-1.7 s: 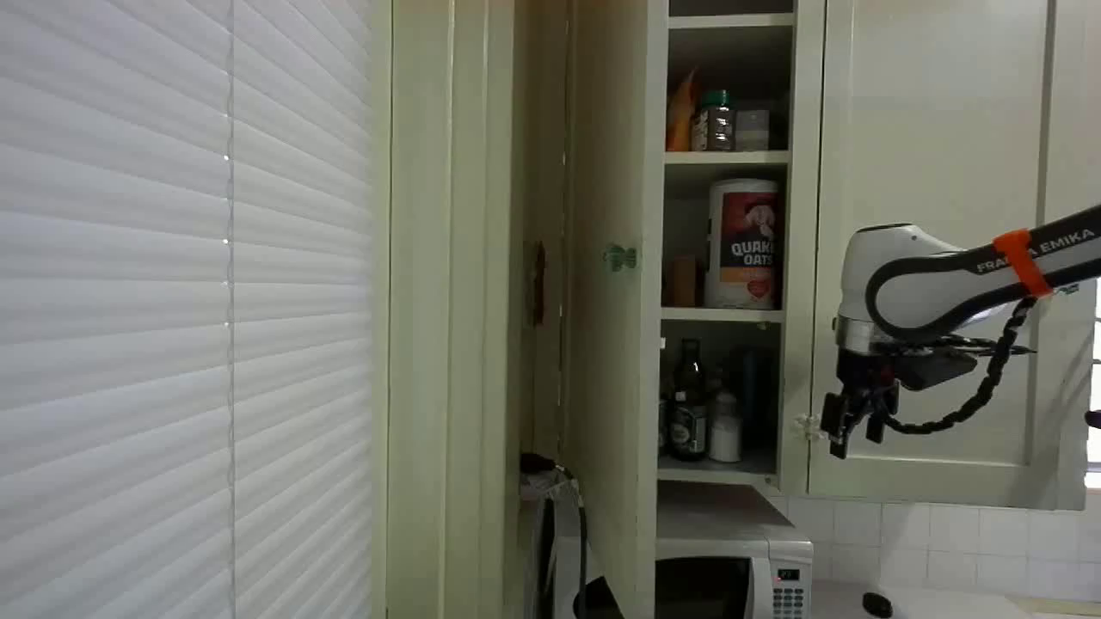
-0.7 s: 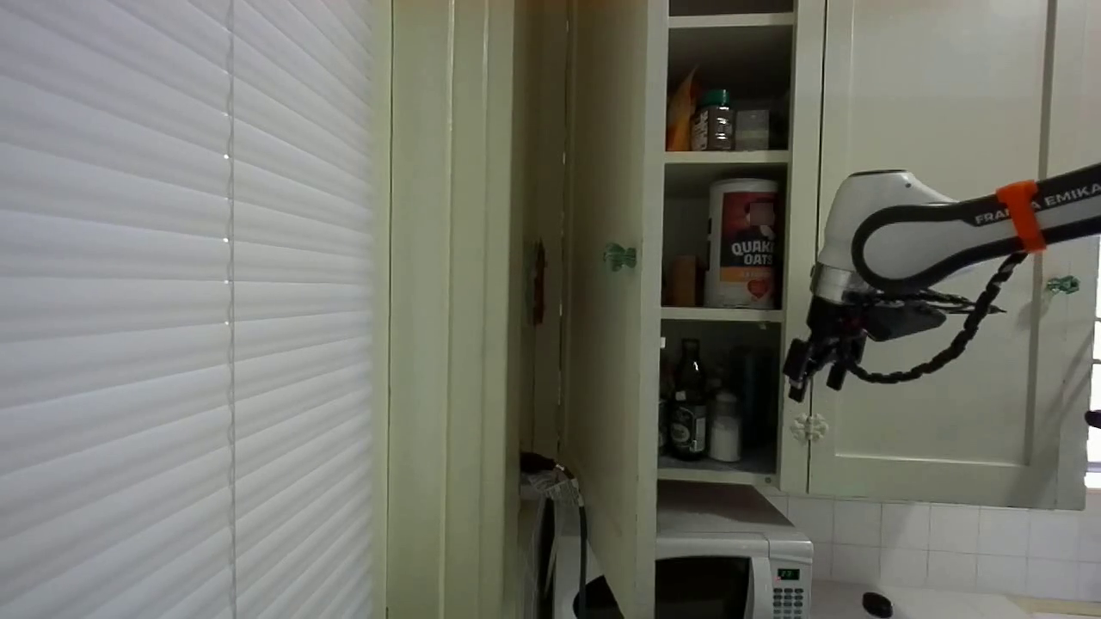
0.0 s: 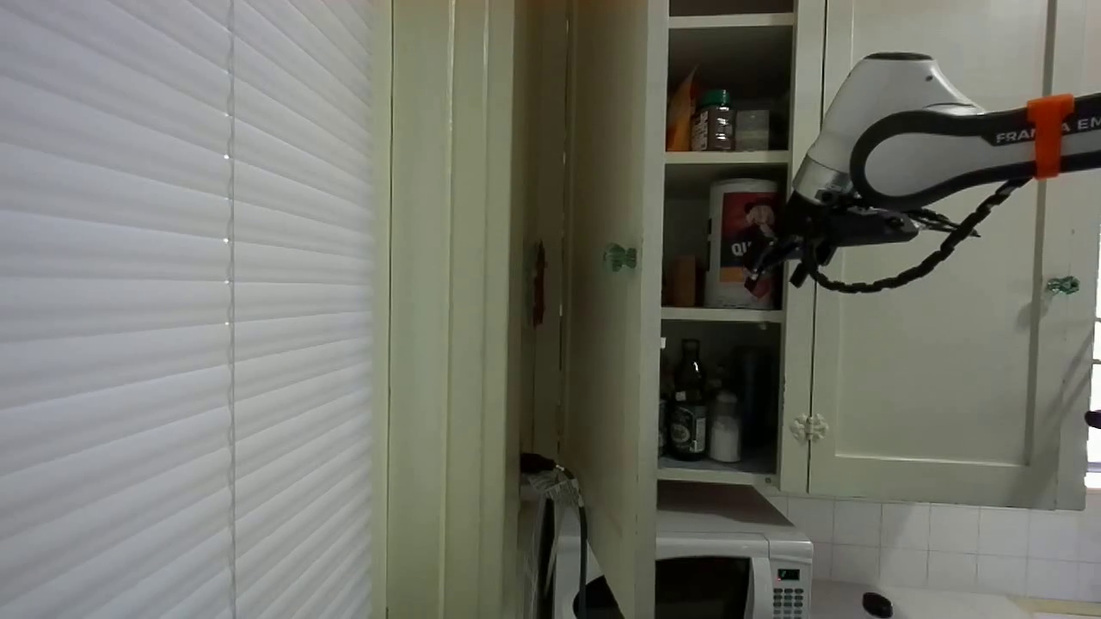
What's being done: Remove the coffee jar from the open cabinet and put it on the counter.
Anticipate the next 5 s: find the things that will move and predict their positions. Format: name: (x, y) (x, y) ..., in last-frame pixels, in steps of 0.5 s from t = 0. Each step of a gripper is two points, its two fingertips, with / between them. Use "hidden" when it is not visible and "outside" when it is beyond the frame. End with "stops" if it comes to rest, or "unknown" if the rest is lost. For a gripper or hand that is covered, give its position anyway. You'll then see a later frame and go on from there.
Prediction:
gripper: (792, 284)/(751, 289) (773, 199)/(729, 202) (771, 149)/(726, 149) (766, 130)/(722, 132) (760, 99)/(716, 100) (751, 106)/(708, 107) (746, 115)/(703, 113) (741, 124)/(699, 121) (739, 130)/(698, 127) (732, 131)/(700, 129) (723, 126)/(692, 121)

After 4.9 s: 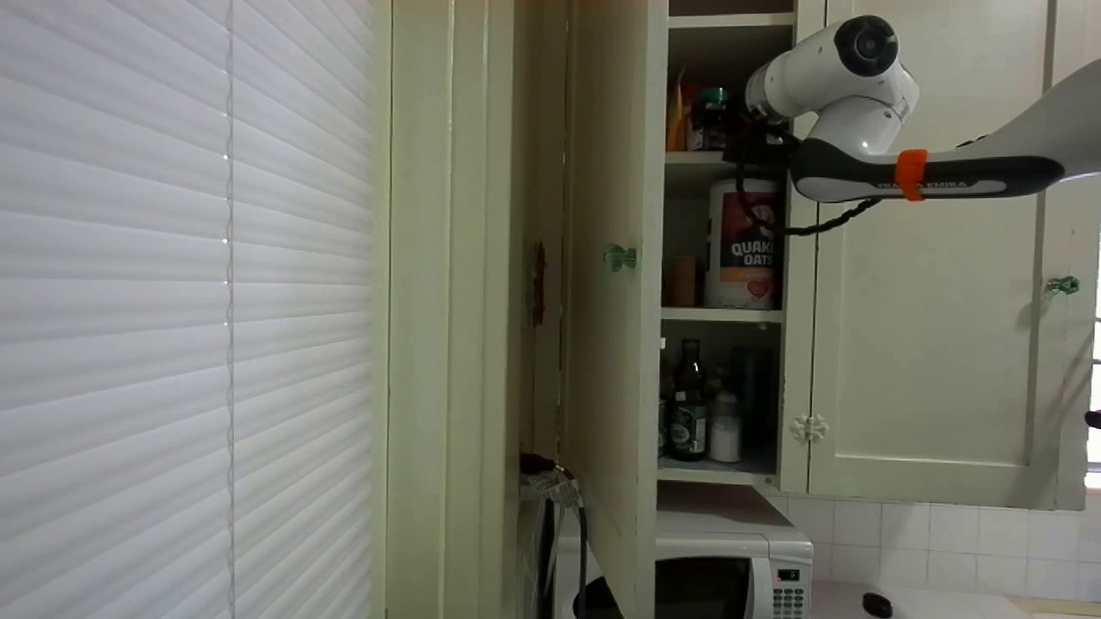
coffee jar with green lid: (709, 120) (706, 111) (704, 101) (710, 108) (753, 184) (791, 252) (802, 282) (795, 312) (789, 404) (784, 480) (770, 501)
gripper: (727, 129)/(696, 126) (724, 112)/(693, 105) (729, 102)/(701, 89) (726, 108)/(706, 88) (768, 184)/(753, 165) (808, 266)/(794, 251) (813, 282)/(798, 269) (803, 313)/(788, 303) (798, 427)/(782, 423) (794, 469)/(777, 469) (784, 503)/(767, 506)

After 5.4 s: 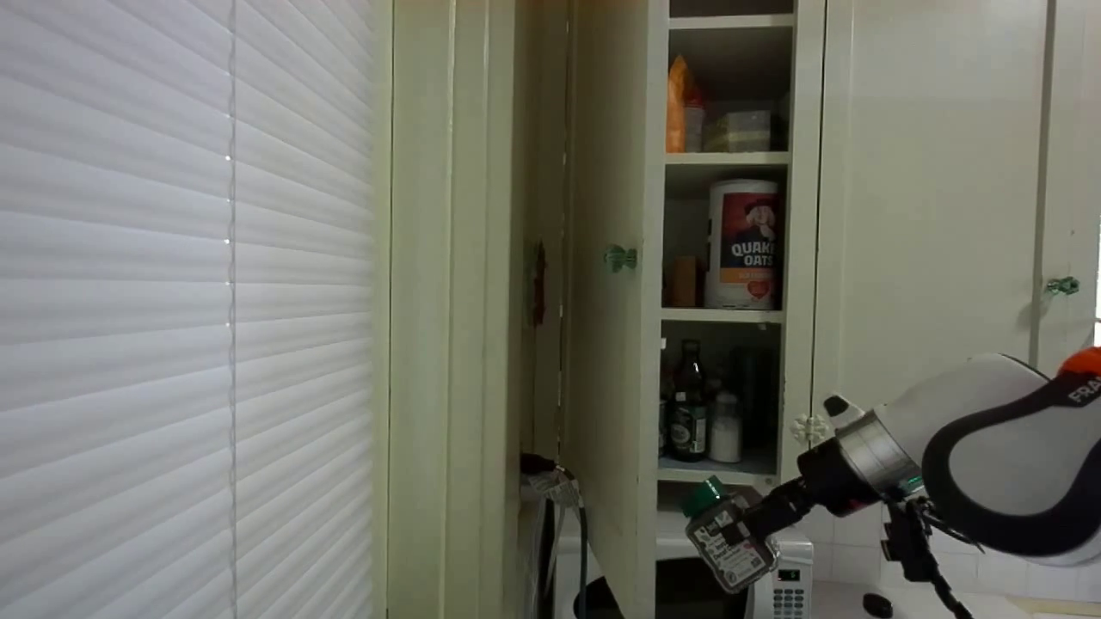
coffee jar with green lid: (731, 538) (723, 546) (724, 553) (731, 575) (732, 602) hidden hidden hidden hidden hidden hidden
gripper: (739, 523)/(724, 538) (732, 532)/(716, 549) (734, 535)/(718, 553) (742, 562)/(724, 578) (745, 596)/(727, 614) (753, 616)/outside outside outside outside outside outside

